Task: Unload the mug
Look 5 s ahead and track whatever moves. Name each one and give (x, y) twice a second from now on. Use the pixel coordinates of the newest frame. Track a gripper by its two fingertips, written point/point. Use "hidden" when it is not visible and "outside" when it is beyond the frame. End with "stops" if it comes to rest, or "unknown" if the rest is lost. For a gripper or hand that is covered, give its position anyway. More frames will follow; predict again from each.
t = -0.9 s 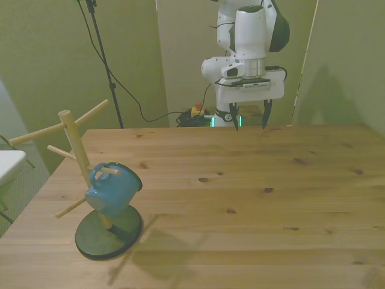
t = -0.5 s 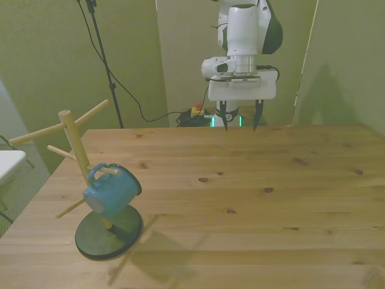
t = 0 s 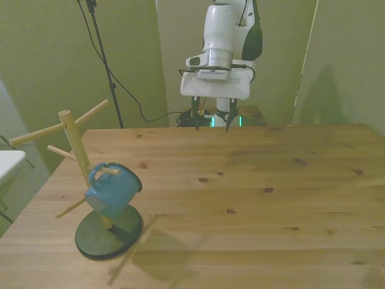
gripper: (198, 129)/(224, 131) (167, 131)/(194, 136) (130, 131)/(158, 139) (132, 134)/(161, 144) (136, 148)/(167, 158) (135, 163)/(167, 173) (132, 175)/(165, 186) (111, 181)/(144, 193) (110, 187)/(143, 200) (116, 189)/(137, 197) (124, 192)/(132, 195)

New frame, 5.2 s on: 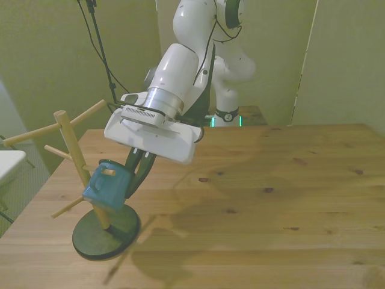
blue mug: (108, 185) (108, 181) (113, 176) (126, 176) (149, 184) (193, 180) (218, 162) (218, 156) (214, 156) (213, 161) (212, 165)
gripper: (127, 193)/(128, 194) (127, 188)/(127, 188) (132, 179)/(132, 179) (146, 182)/(146, 182) (171, 189)/(171, 189) (217, 181)/(217, 181) (235, 163)/(235, 163) (231, 154)/(231, 154) (227, 157)/(227, 157) (225, 165)/(225, 165) (223, 165)/(228, 165)

